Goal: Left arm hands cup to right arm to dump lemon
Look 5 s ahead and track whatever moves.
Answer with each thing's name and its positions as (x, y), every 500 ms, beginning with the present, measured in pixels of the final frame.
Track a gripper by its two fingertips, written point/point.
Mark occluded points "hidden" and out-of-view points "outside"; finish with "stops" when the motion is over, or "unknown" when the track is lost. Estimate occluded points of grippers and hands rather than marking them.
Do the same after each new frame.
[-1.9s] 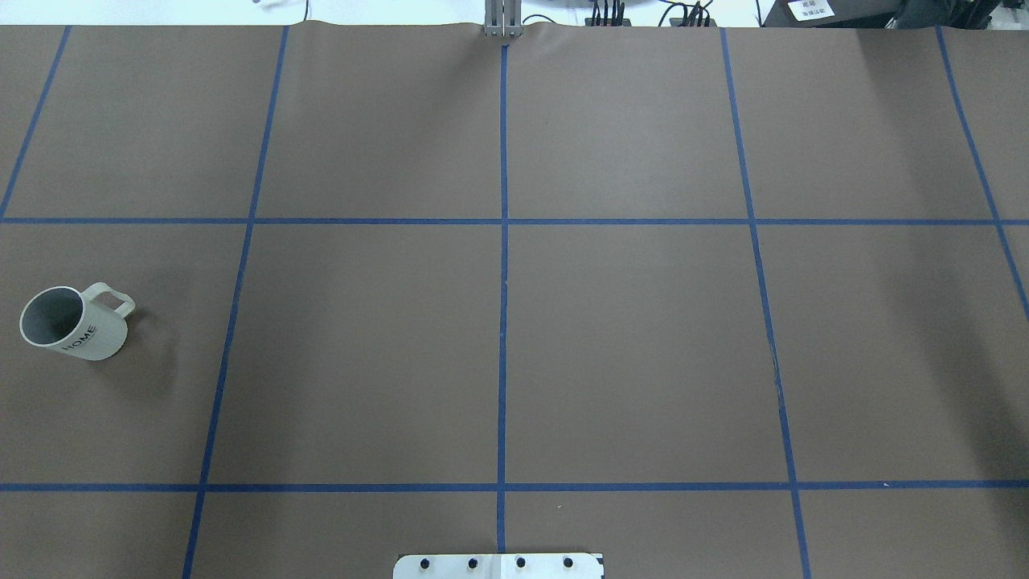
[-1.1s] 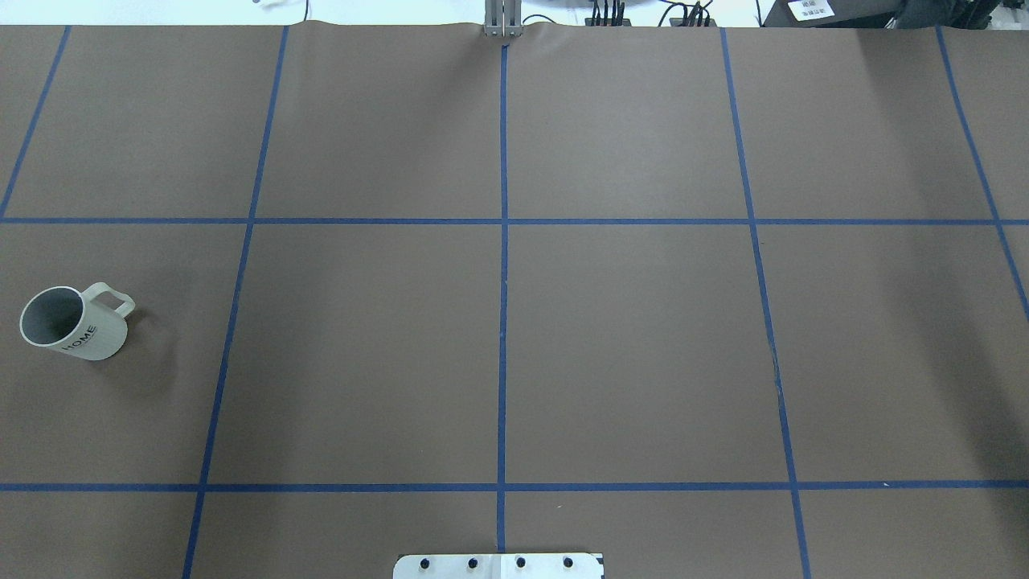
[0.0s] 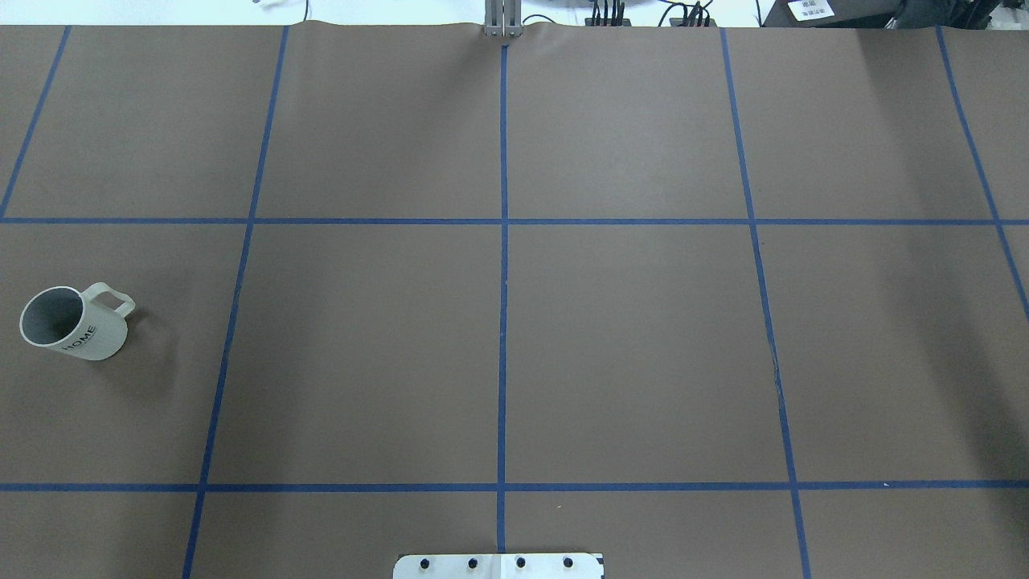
white mug: (77, 322) (77, 322) (77, 322) (77, 322) (77, 322) (77, 322) (103, 308) (148, 283) (274, 259) (413, 234) (489, 207)
lemon slices: hidden hidden hidden hidden hidden hidden hidden hidden hidden (473, 220) (490, 203)
robot's left gripper: outside outside outside outside/(6, 309) outside/(32, 302) (1, 308)/(56, 316) (33, 318)/(51, 321) (89, 296)/(92, 296) (249, 267)/(251, 266) (389, 245)/(392, 244) (461, 218)/(463, 216)
robot's right gripper: outside outside outside outside outside outside outside outside (896, 220)/(944, 207) (704, 182)/(761, 171) (579, 254)/(641, 232)

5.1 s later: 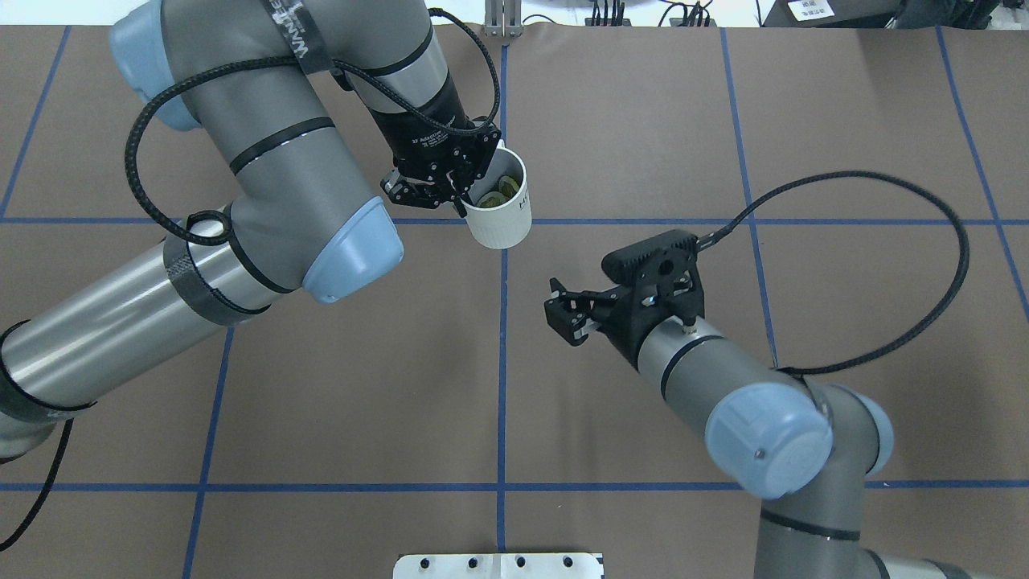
white mug: (497, 199) (505, 187) (518, 191) (523, 207) (525, 225) (533, 240) (541, 256) (547, 270) (551, 278) (553, 282) (556, 287)
lemon slices: (498, 195) (507, 183) (519, 188) (524, 202) (526, 219) (535, 235) (543, 251) (549, 265) (553, 273) (555, 278) (557, 283)
robot's left gripper: (463, 211)/(466, 209) (472, 199)/(474, 197) (485, 207)/(487, 205) (487, 217)/(490, 215) (493, 243)/(496, 241) (504, 260)/(506, 258) (509, 271)/(512, 269) (516, 281)/(519, 279) (519, 291)/(521, 289) (520, 293)/(522, 291) (523, 302)/(526, 300)
robot's right gripper: (558, 282)/(622, 258) (519, 333)/(586, 307) (505, 323)/(575, 300) (505, 315)/(576, 294) (509, 310)/(580, 290) stops

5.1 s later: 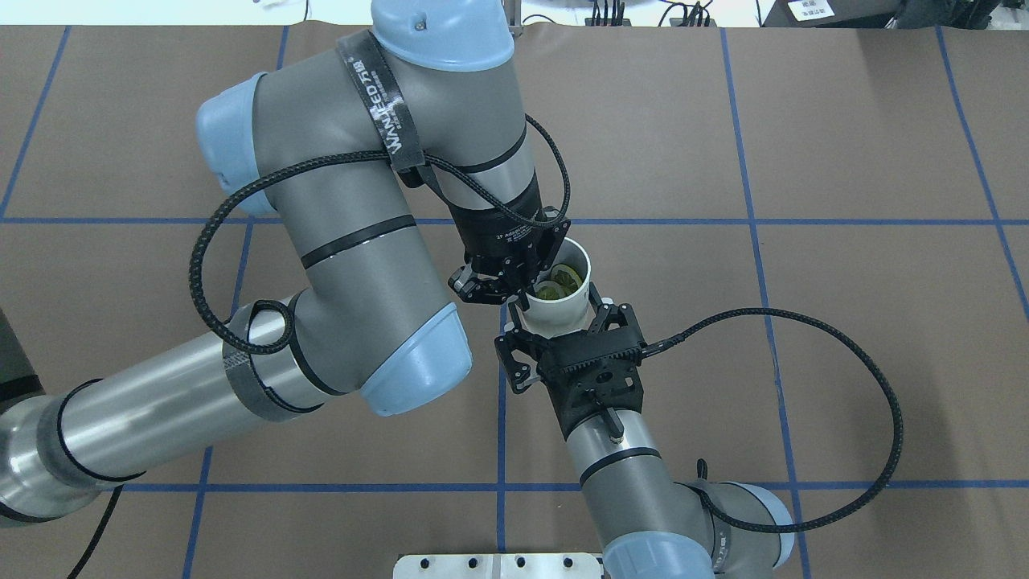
white mug: (556, 288) (555, 288) (557, 289) (563, 281) (653, 257) (735, 240) hidden hidden hidden hidden hidden
lemon slices: (558, 285) (556, 285) (558, 288) (564, 282) (654, 260) (736, 243) hidden hidden hidden hidden hidden
robot's left gripper: (523, 302)/(526, 300) (524, 304)/(526, 302) (520, 315)/(540, 301) (482, 286)/(554, 232) (447, 256)/(521, 195) (439, 257)/(512, 197) (439, 261)/(513, 201) (441, 266)/(514, 206) (441, 266)/(515, 207) (439, 258)/(511, 199) (438, 254)/(510, 195)
robot's right gripper: (515, 307)/(586, 288) (518, 303)/(582, 286) (519, 303)/(582, 286) (522, 301)/(585, 284) (602, 280)/(662, 266) (780, 242)/(838, 231) (958, 247)/(1007, 244) outside outside outside outside

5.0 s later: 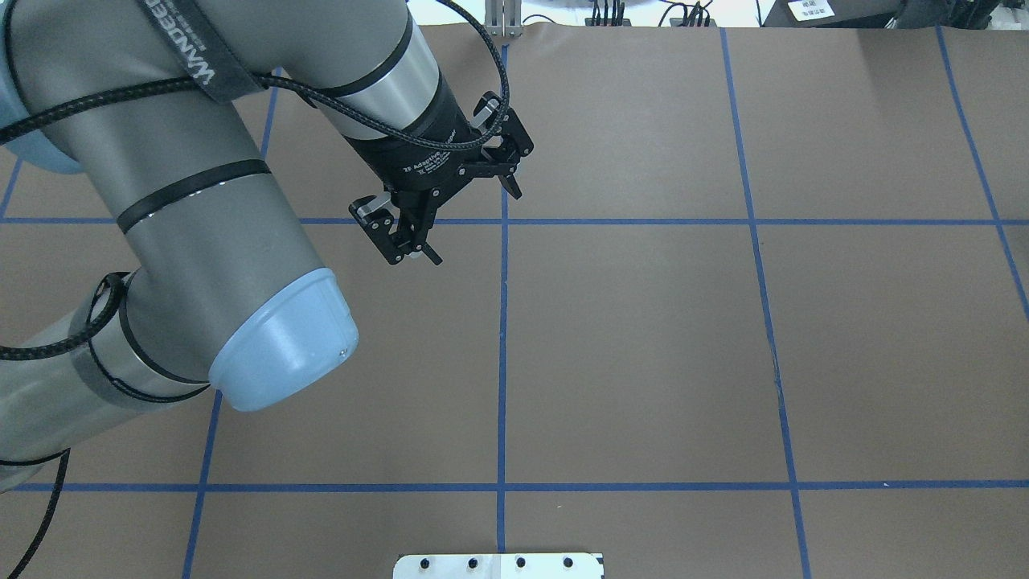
white mug: hidden hidden hidden hidden hidden hidden hidden hidden hidden (1011, 138) (894, 116)
robot's left gripper: (438, 254)/(510, 195) (434, 246)/(506, 188) (432, 242)/(503, 185) (428, 240)/(500, 183) (425, 240)/(497, 182) (426, 234)/(499, 175) (425, 231)/(500, 171) (424, 230)/(499, 169) (422, 232)/(497, 172) stops
robot's right gripper: outside outside outside outside outside outside outside outside outside outside/(1027, 161) (879, 55)/(885, 97)

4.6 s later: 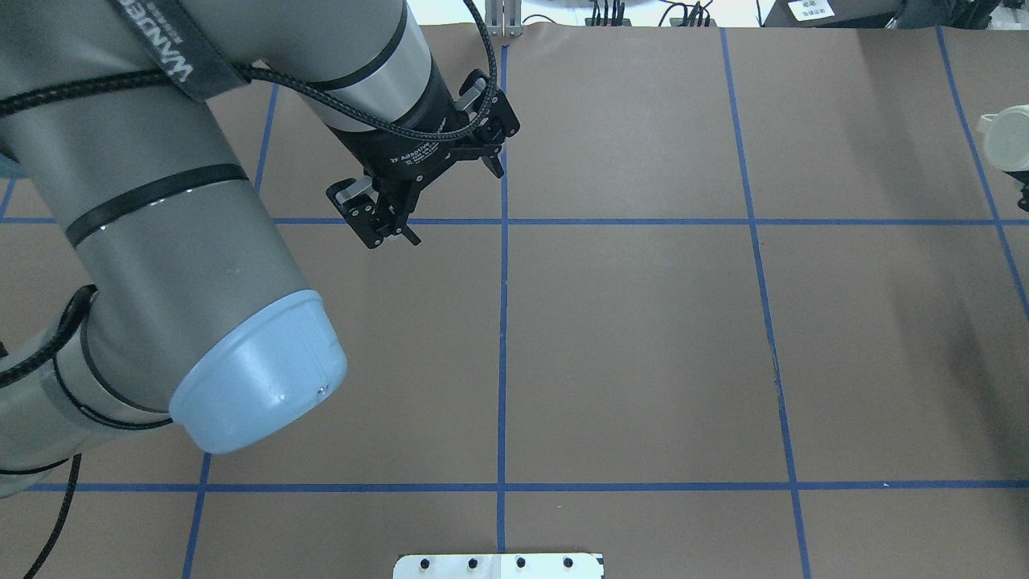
white mug: (1011, 138) (874, 112) (755, 108) (678, 158) (602, 208) (552, 242) (541, 253) stops
robot's left gripper: (415, 232)/(491, 172) (415, 231)/(491, 173) (417, 225)/(491, 172) (431, 212)/(503, 162) (442, 222)/(515, 174) (448, 244)/(524, 204) (466, 252)/(525, 222) (490, 244)/(511, 234) stops
robot's right gripper: outside/(1004, 153) (854, 55)/(867, 94) (687, 116)/(730, 131) (572, 193)/(628, 195) (533, 241)/(592, 238) (515, 252)/(575, 249) (506, 264)/(569, 259) (506, 264)/(569, 260) (504, 264)/(567, 260) stops

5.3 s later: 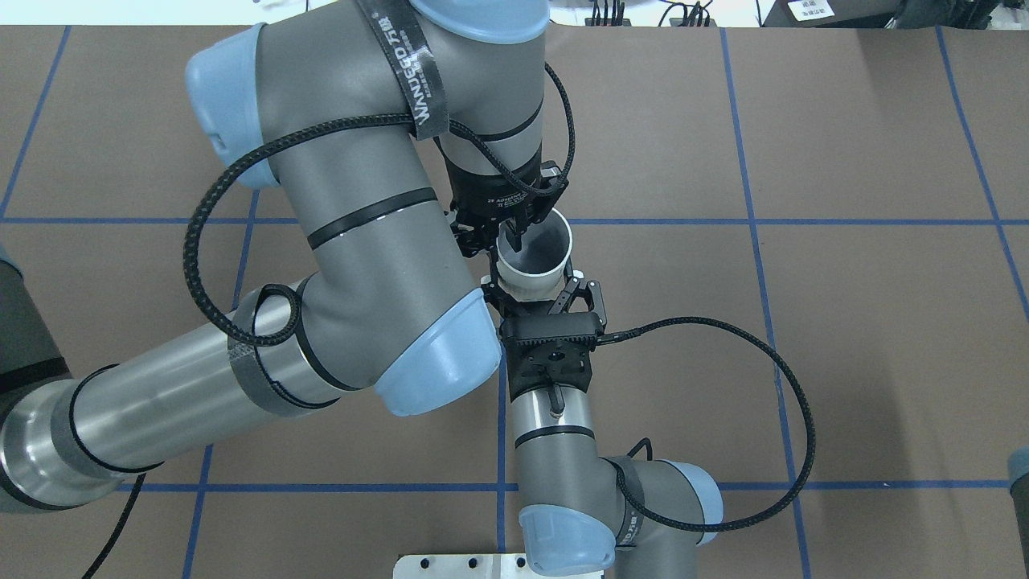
white mug: (534, 253) (534, 251) (535, 249) (535, 249) (535, 243) (535, 223) (484, 209) (342, 227) (207, 242) (124, 248) (81, 262)
robot's left gripper: (491, 254)/(512, 244) (492, 256)/(512, 246) (492, 256)/(512, 246) (494, 255)/(510, 247) (502, 252)/(506, 250) (503, 241)/(507, 239) (454, 207)/(458, 206) (299, 235)/(303, 233) (161, 241)/(165, 241) (66, 235)/(69, 235) (29, 254)/(32, 254)
robot's right gripper: (497, 261)/(561, 256) (496, 259)/(561, 255) (497, 258)/(562, 254) (497, 257)/(562, 253) (496, 263)/(564, 259) (497, 277)/(568, 272) (516, 274)/(584, 267) (579, 243)/(642, 229) (692, 209)/(750, 185) (820, 178)/(875, 147) (950, 155)/(1005, 122)

